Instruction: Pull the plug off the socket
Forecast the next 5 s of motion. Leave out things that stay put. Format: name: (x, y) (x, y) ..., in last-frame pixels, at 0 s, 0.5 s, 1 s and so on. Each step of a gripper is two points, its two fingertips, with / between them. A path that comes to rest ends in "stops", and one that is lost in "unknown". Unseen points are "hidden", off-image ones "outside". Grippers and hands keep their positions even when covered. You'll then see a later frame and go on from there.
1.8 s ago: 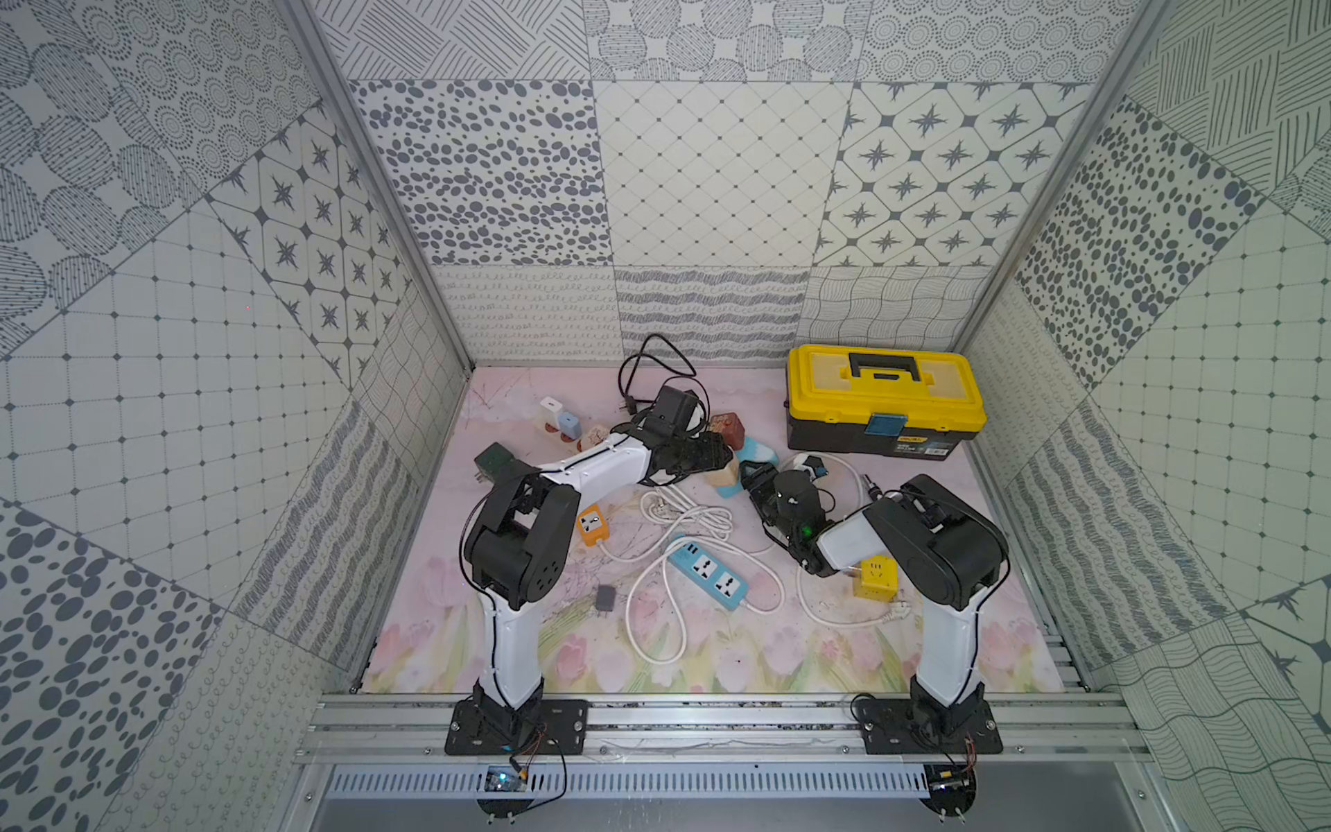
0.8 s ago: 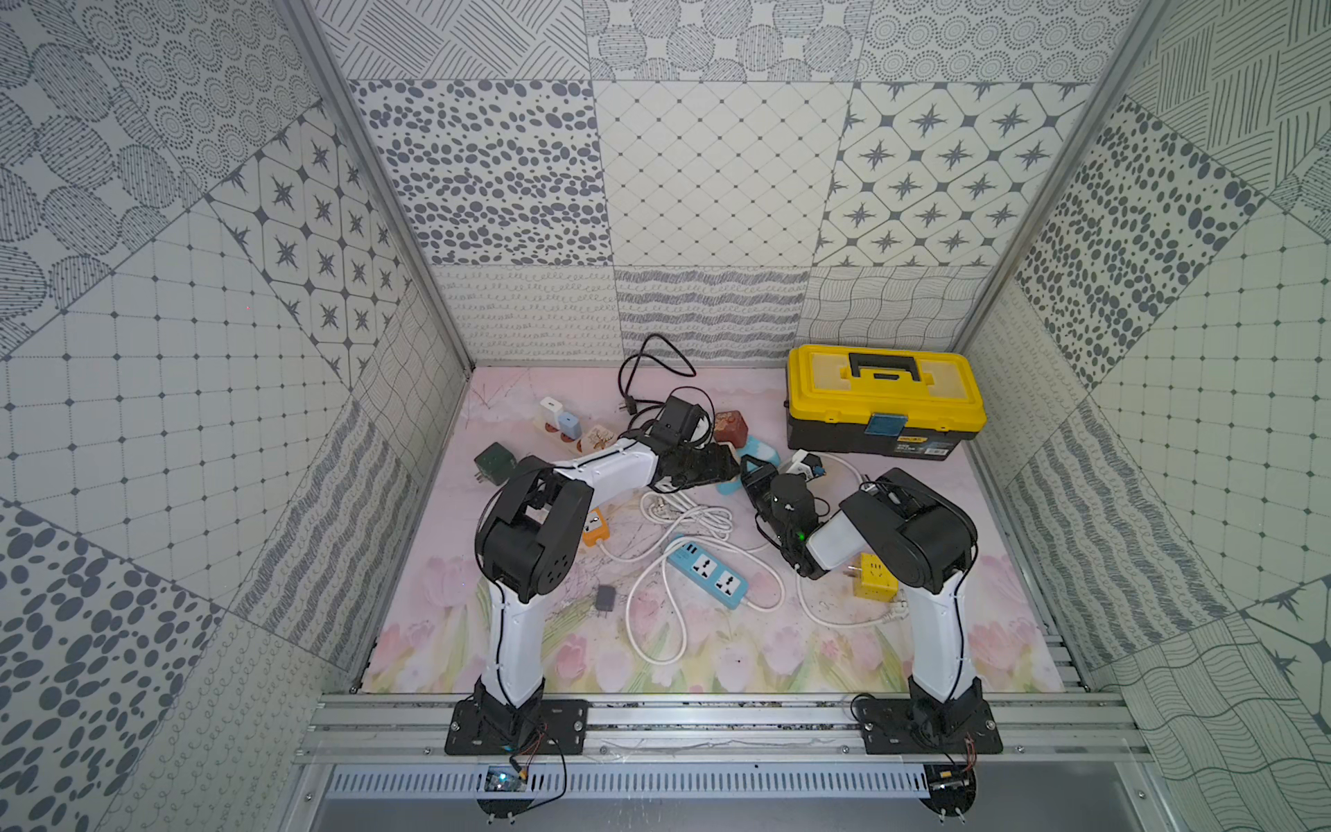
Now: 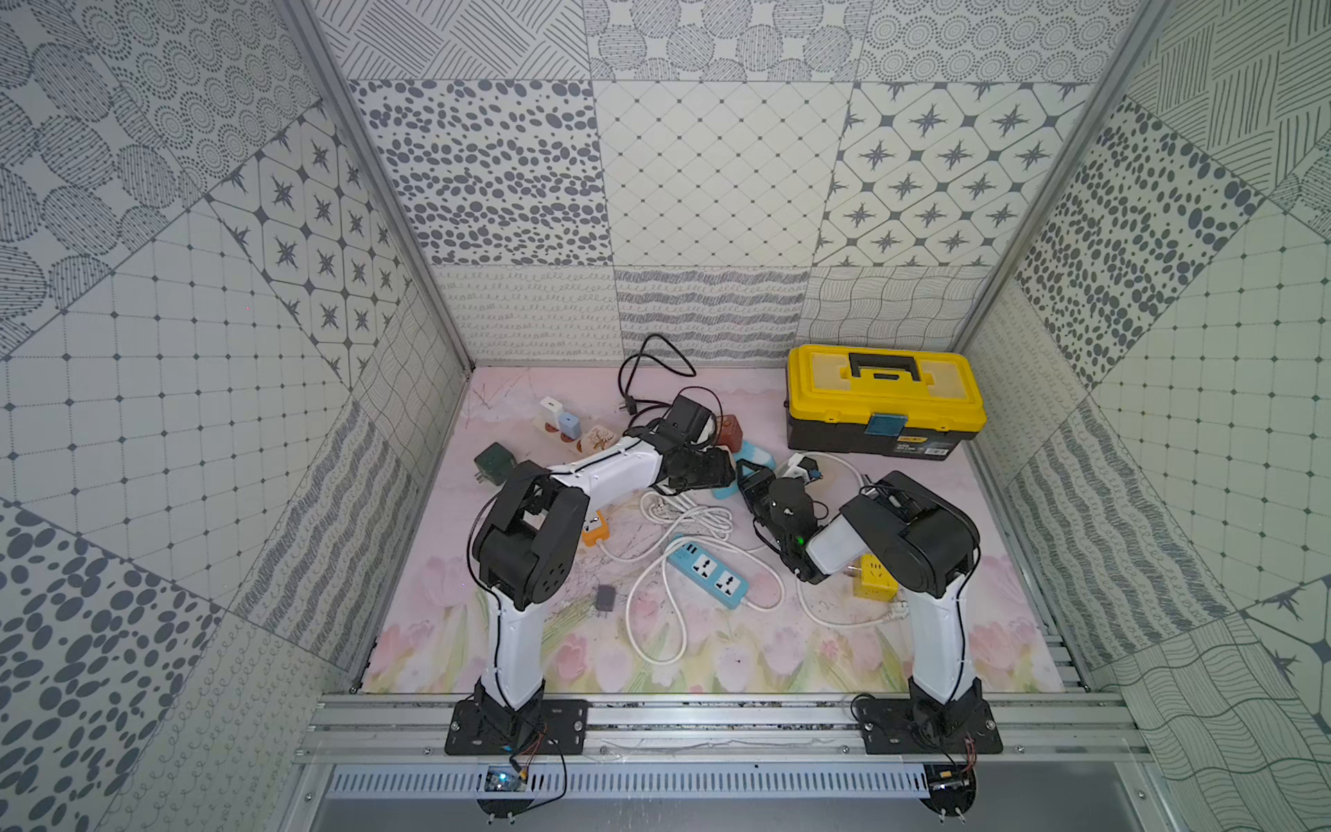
tan cube adapter: hidden hidden hidden (707, 476) (705, 476) hidden hidden hidden (520, 557) (520, 554) hidden
robot's left gripper: (707, 478)/(735, 476) (705, 481)/(733, 476) (701, 481)/(729, 475) (698, 482)/(725, 474) (693, 484)/(721, 476) (709, 470)/(739, 471) (649, 457)/(679, 448) (547, 527)/(579, 508) (532, 591)/(563, 571) (525, 587)/(568, 557) (574, 523)/(611, 504)

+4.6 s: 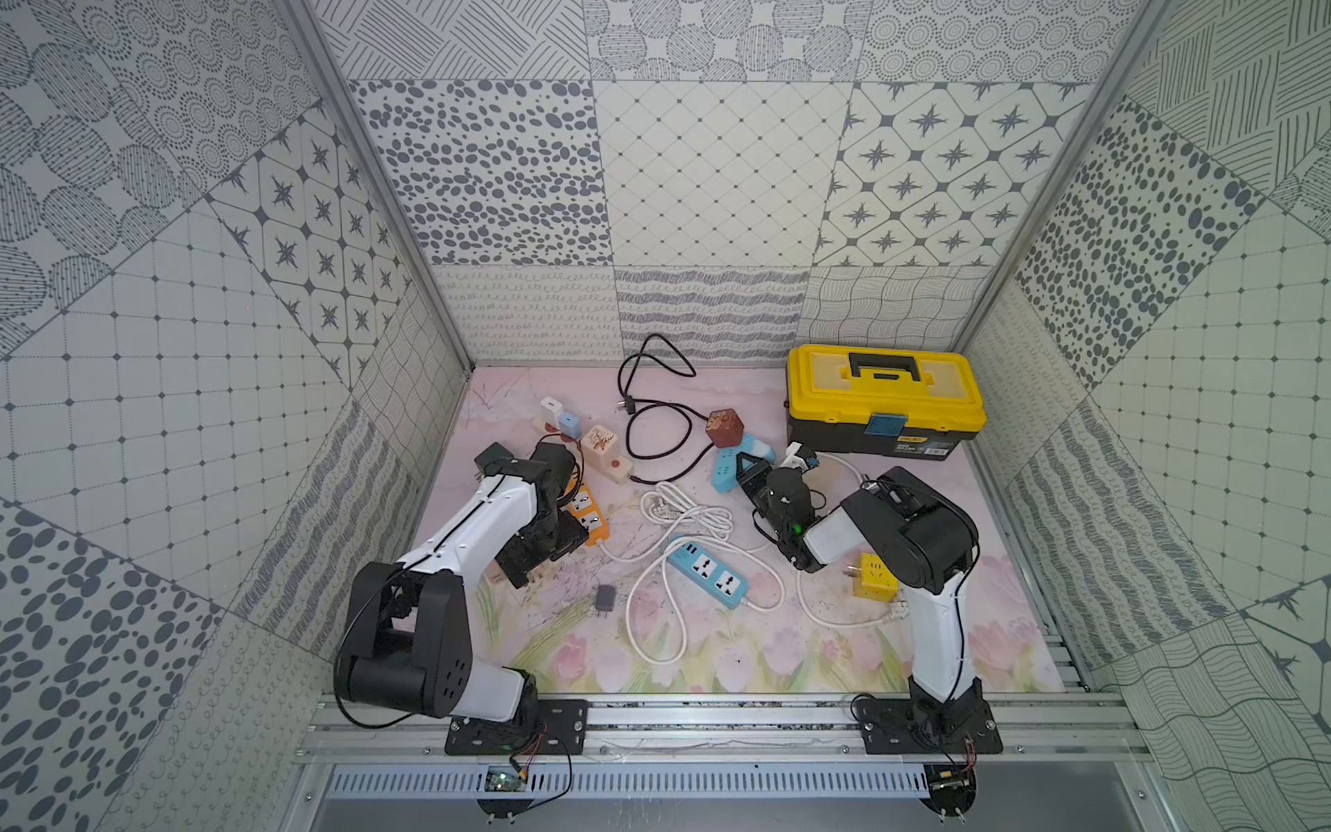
dark red cube adapter: (726, 426) (722, 432) (718, 438) (715, 441) (714, 443) (717, 443) (715, 442) (714, 443) (717, 442) (707, 425) (660, 416)
robot's left gripper: (524, 582)/(568, 551) (588, 512)/(625, 494) (680, 460)/(719, 450) (696, 450)/(731, 441) (702, 447)/(726, 439) (706, 448)/(729, 440) (704, 443)/(730, 436) (701, 449)/(726, 441) (707, 449)/(730, 439) (698, 439)/(717, 425) (657, 417)/(682, 405)

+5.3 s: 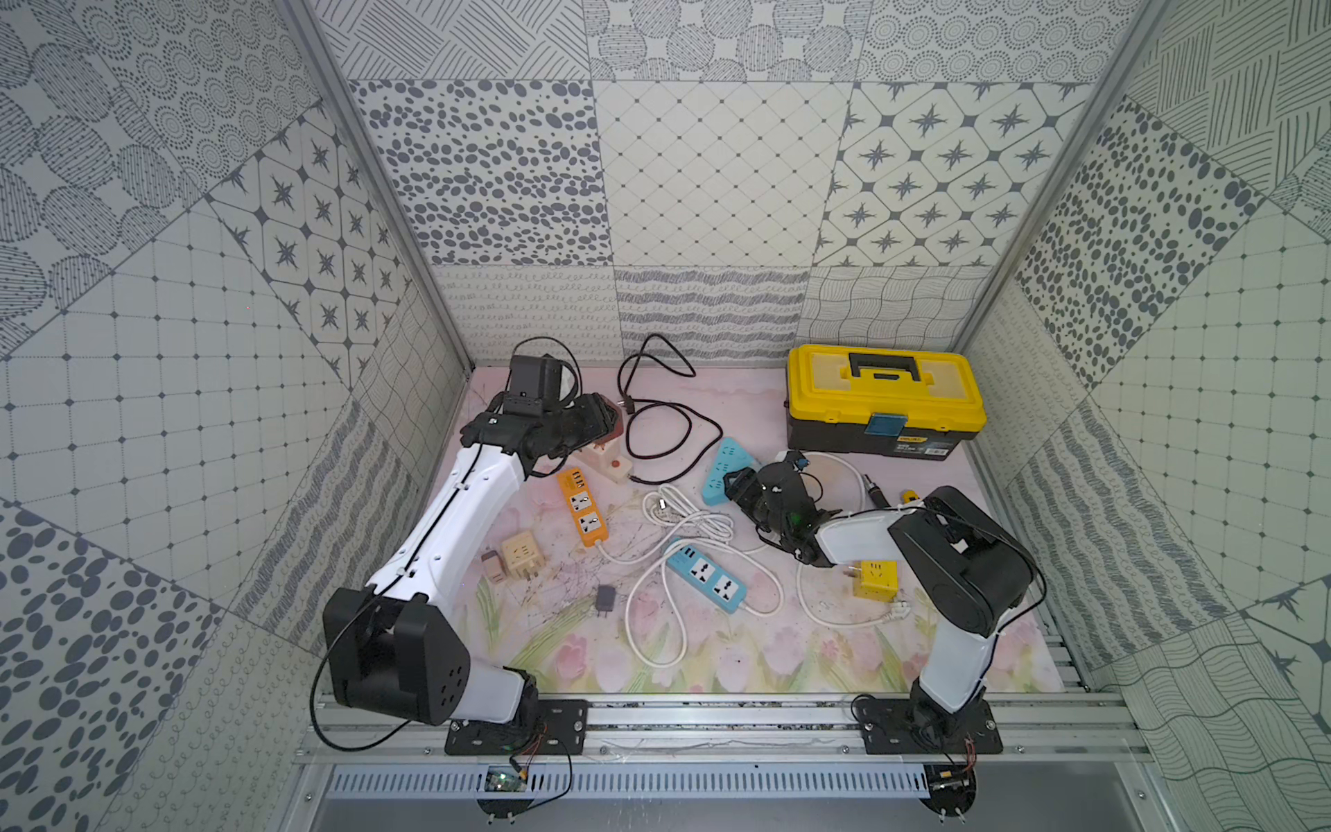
dark red cube adapter: (605, 420) (526, 476) (501, 510) (501, 501) (490, 500) (487, 512) (472, 517) (470, 516) hidden hidden hidden
robot's left gripper: (587, 429)/(615, 415) (504, 479)/(532, 460) (508, 529)/(514, 497) (505, 519)/(504, 488) (482, 517)/(483, 481) (492, 537)/(493, 498) (468, 514)/(478, 466) (531, 457)/(540, 439) (551, 444)/(555, 433) (568, 452)/(570, 446) (607, 454)/(607, 452)
robot's right gripper: (726, 476)/(746, 496) (727, 494)/(763, 513) (725, 496)/(763, 508) (729, 496)/(769, 507) (728, 500)/(769, 509) (722, 501)/(765, 507) (672, 470)/(717, 466) (614, 470)/(652, 450) (591, 462)/(625, 436) (590, 461)/(613, 442) (618, 478)/(640, 460)

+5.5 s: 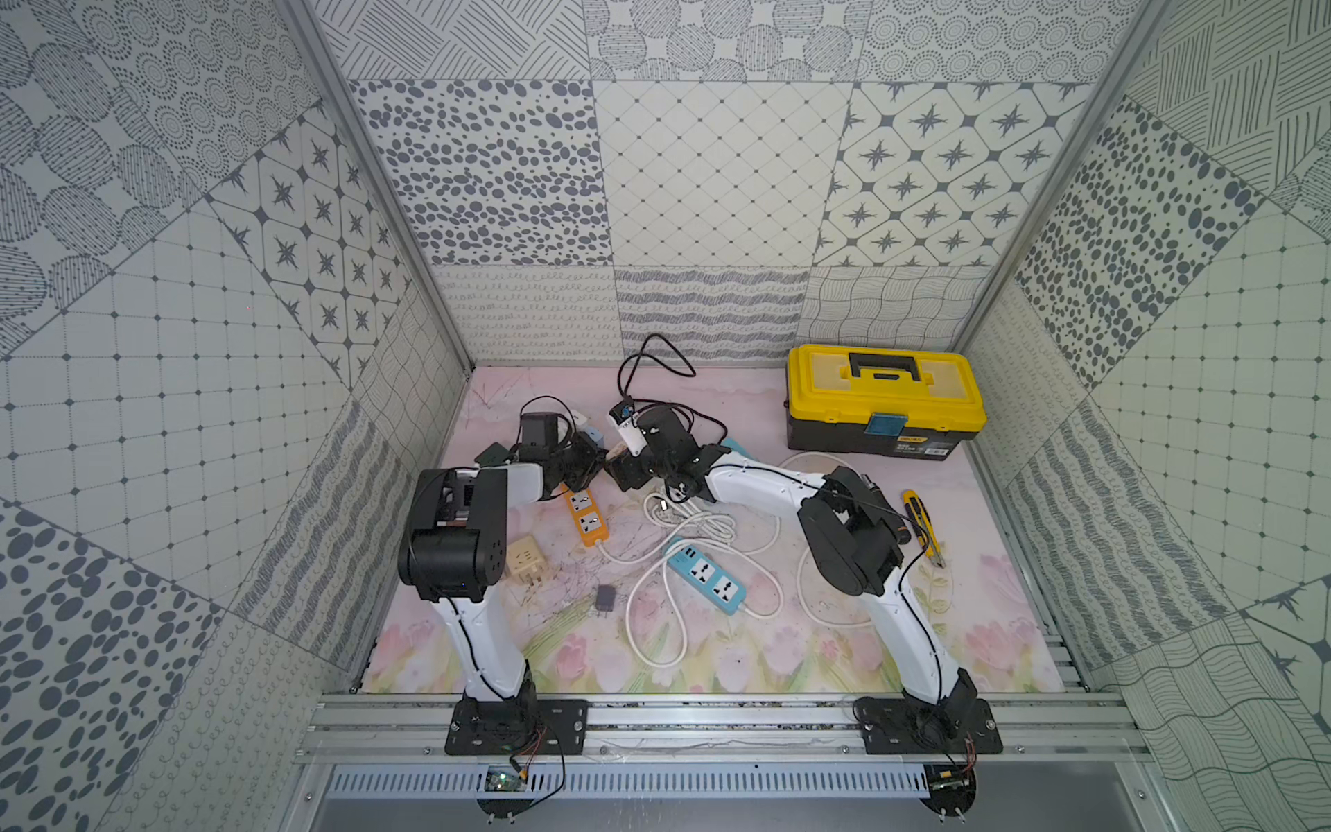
robot's right gripper: (603, 467)/(631, 444) (609, 472)/(631, 454) (611, 469)/(633, 453) (612, 470)/(633, 453) (615, 476)/(636, 457) (614, 485)/(636, 464) (615, 485)/(637, 466) (624, 478)/(648, 464) stops

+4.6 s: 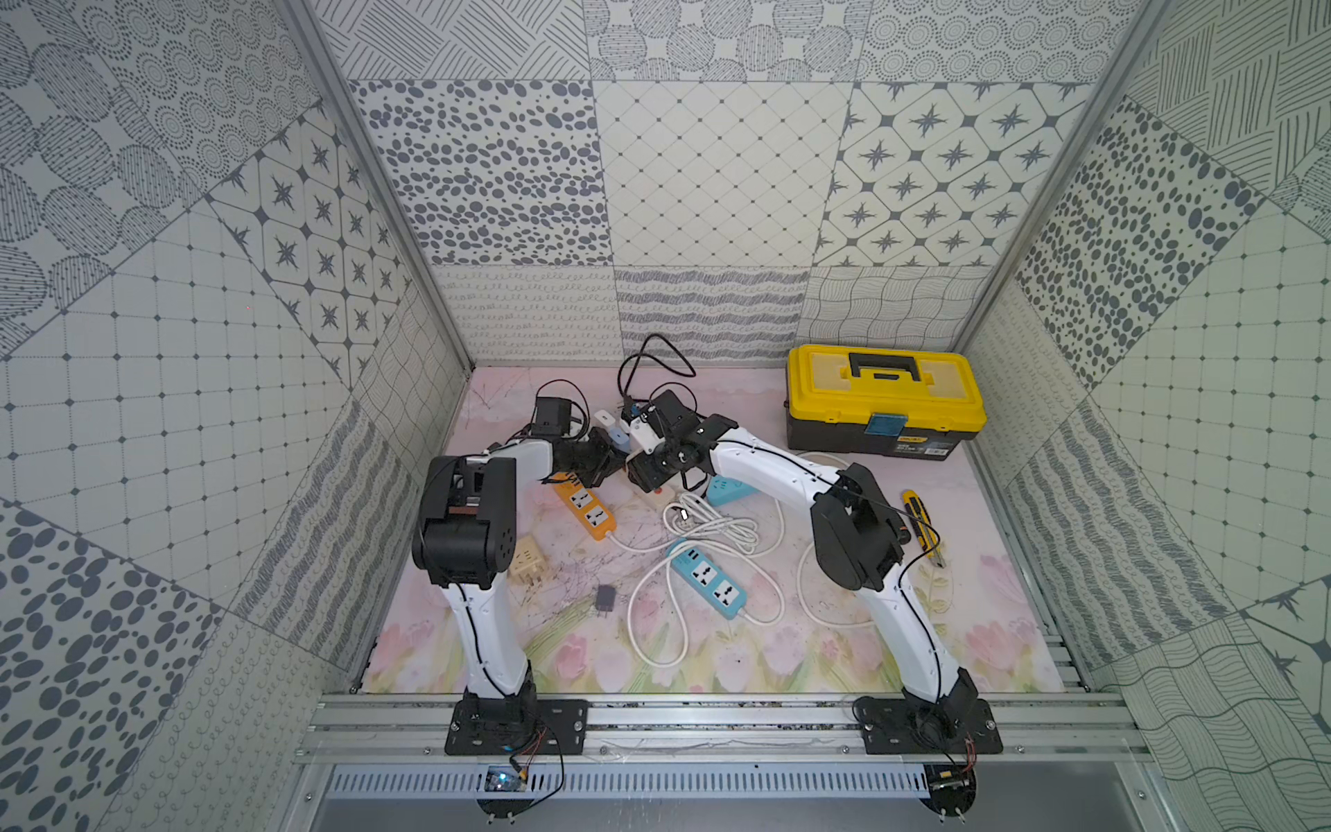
pale pink cube adapter: hidden hidden (626, 433) hidden hidden hidden (829, 503) (830, 505) hidden hidden hidden
robot's left gripper: (631, 463)/(631, 462) (632, 474)/(633, 472) (642, 469)/(642, 468) (636, 455)/(637, 454) (629, 424)/(638, 414) (591, 431)/(614, 417) (579, 442)/(605, 430) (597, 440)/(624, 433) (604, 445)/(620, 441) stops
robot's right gripper: (628, 476)/(650, 460) (630, 476)/(653, 462) (627, 463)/(647, 441) (660, 453)/(685, 439) (753, 509)/(781, 510) (793, 489)/(817, 502) (806, 484)/(835, 503) (811, 456)/(854, 477) (713, 467)/(753, 475) (645, 467)/(672, 475) (628, 474)/(645, 482)

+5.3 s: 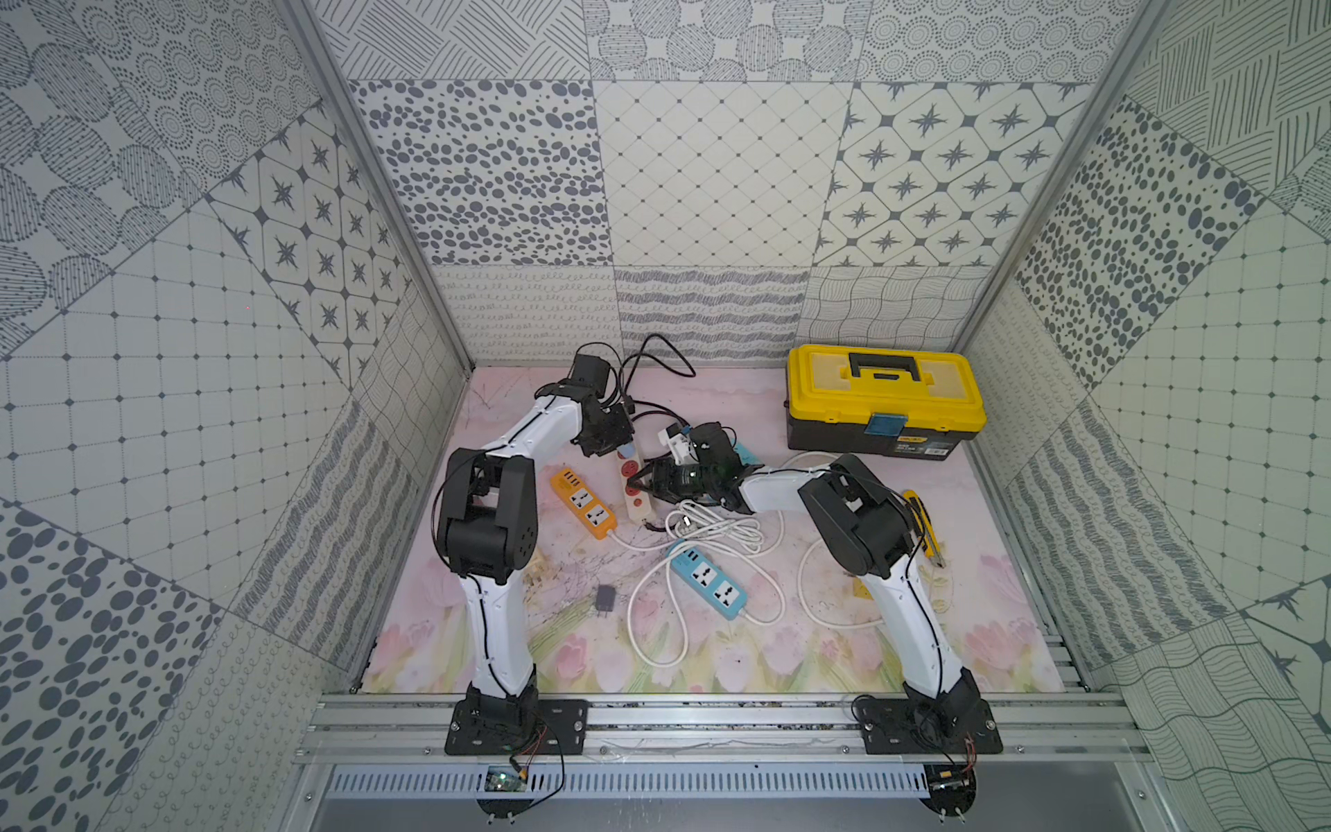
small light blue plug: (624, 445) hidden hidden hidden hidden hidden hidden hidden hidden (589, 445) (589, 445)
robot's left gripper: (620, 445)/(632, 439) (623, 458)/(639, 448) (626, 452)/(637, 445) (623, 452)/(635, 445) (622, 457)/(633, 450) (616, 462)/(625, 454) (614, 450)/(627, 445) (599, 449)/(612, 444) (593, 455)/(600, 445) (597, 453)/(607, 438) (575, 444)/(594, 421)

